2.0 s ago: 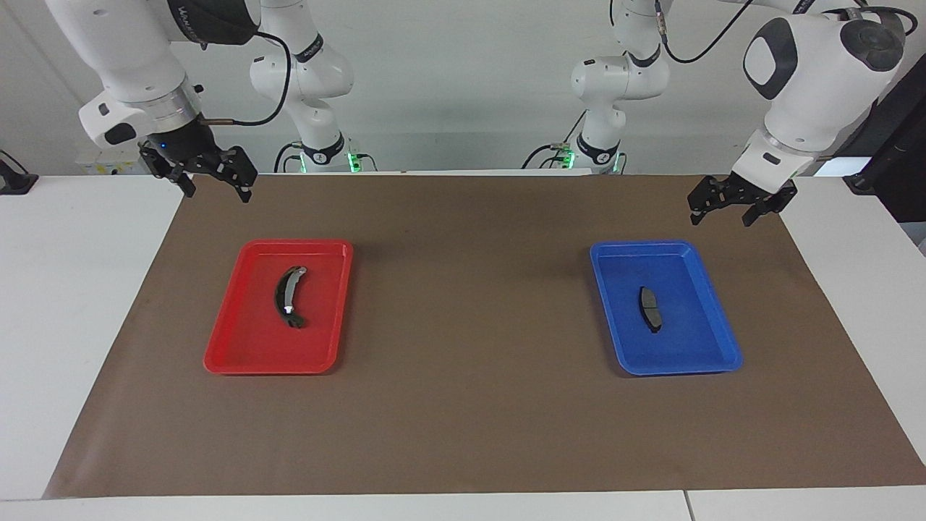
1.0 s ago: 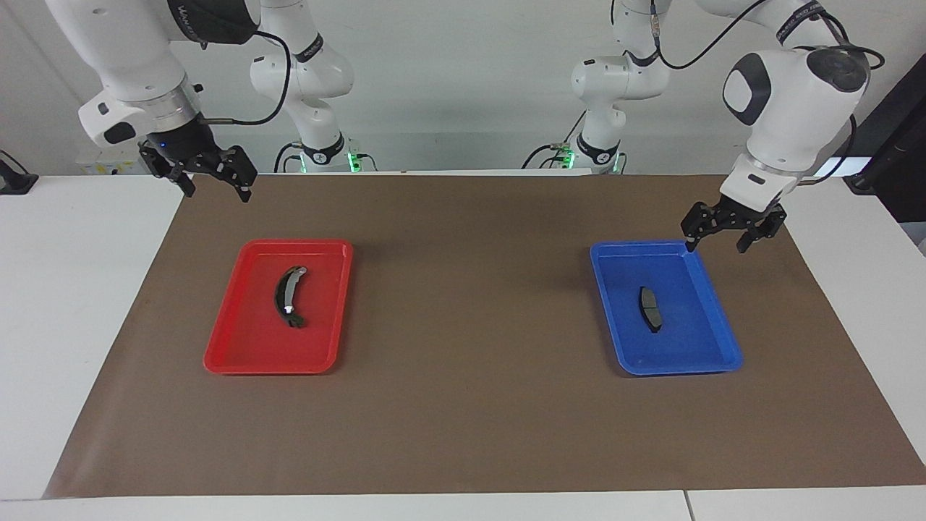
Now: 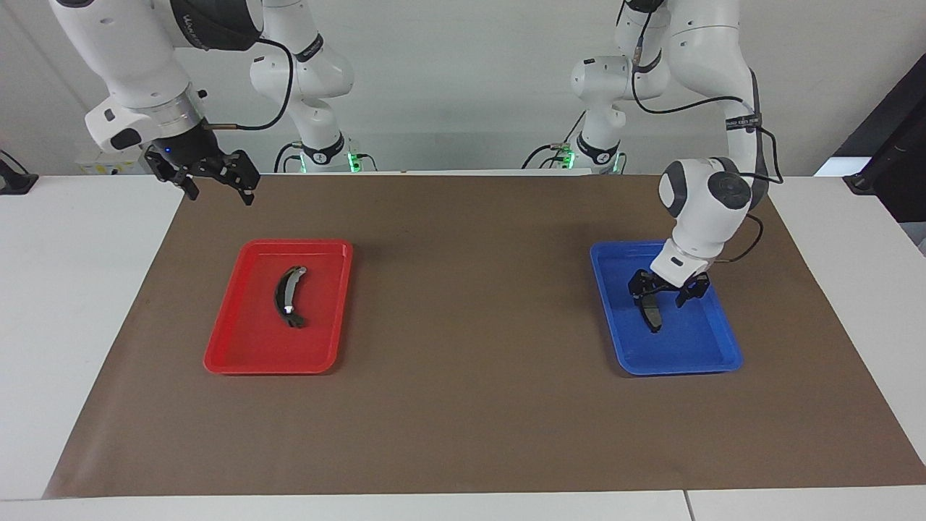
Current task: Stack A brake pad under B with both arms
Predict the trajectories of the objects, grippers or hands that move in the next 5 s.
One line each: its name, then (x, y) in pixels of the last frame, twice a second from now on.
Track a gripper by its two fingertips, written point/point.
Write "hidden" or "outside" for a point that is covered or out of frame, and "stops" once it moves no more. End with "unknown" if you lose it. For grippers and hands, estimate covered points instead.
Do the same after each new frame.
curved grey brake shoe: (291, 295) (291, 295) (291, 295) (291, 295) (291, 295) (291, 295) (289, 295) (285, 294) (340, 285) (421, 277) (463, 288)
flat dark brake pad: (650, 308) (650, 308) (650, 308) (652, 302) (583, 285) (513, 279) (477, 286) (470, 290) stops
robot's left gripper: (640, 302)/(679, 303) (638, 303)/(674, 303) (642, 302)/(661, 303) (644, 294)/(660, 295) (583, 276)/(601, 277) (501, 270)/(518, 271) (463, 281)/(479, 283) (458, 280)/(489, 282) (563, 259)/(604, 260) (665, 227)/(710, 232) (703, 193)/(753, 198)
robot's right gripper: (195, 196)/(247, 201) (230, 247)/(277, 249) (258, 287)/(300, 284) (265, 301)/(305, 296) (268, 299)/(306, 294) (271, 299)/(304, 293) (279, 299)/(297, 296) (275, 298)/(294, 295) (299, 286)/(319, 285) (407, 273)/(426, 274) (451, 290)/(469, 291)

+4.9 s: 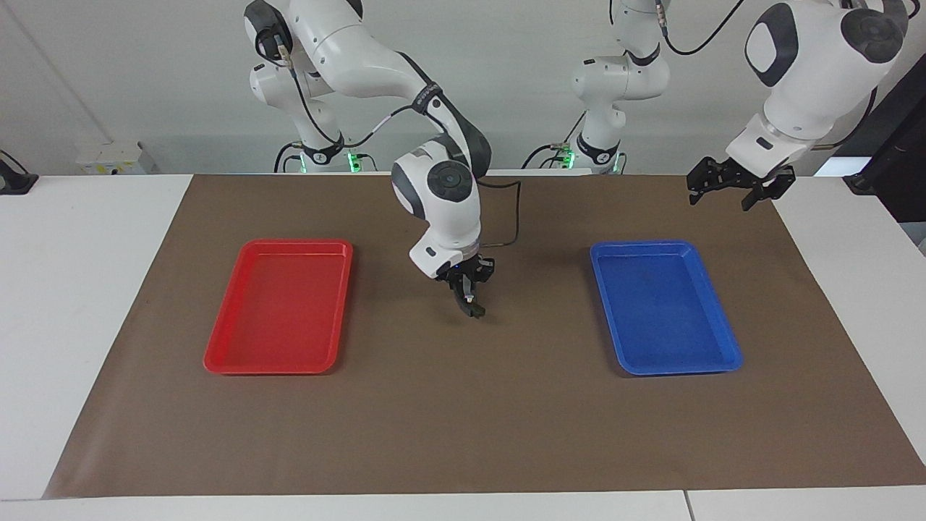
robot's right gripper: (452, 286)/(471, 286) (446, 289)/(464, 290) (446, 287)/(464, 288) (448, 287)/(465, 287) (448, 287)/(465, 287) (445, 288)/(462, 288) (445, 286)/(463, 286) (436, 282)/(473, 283) (380, 280)/(422, 285) (232, 242)/(285, 247) (190, 192)/(244, 199)

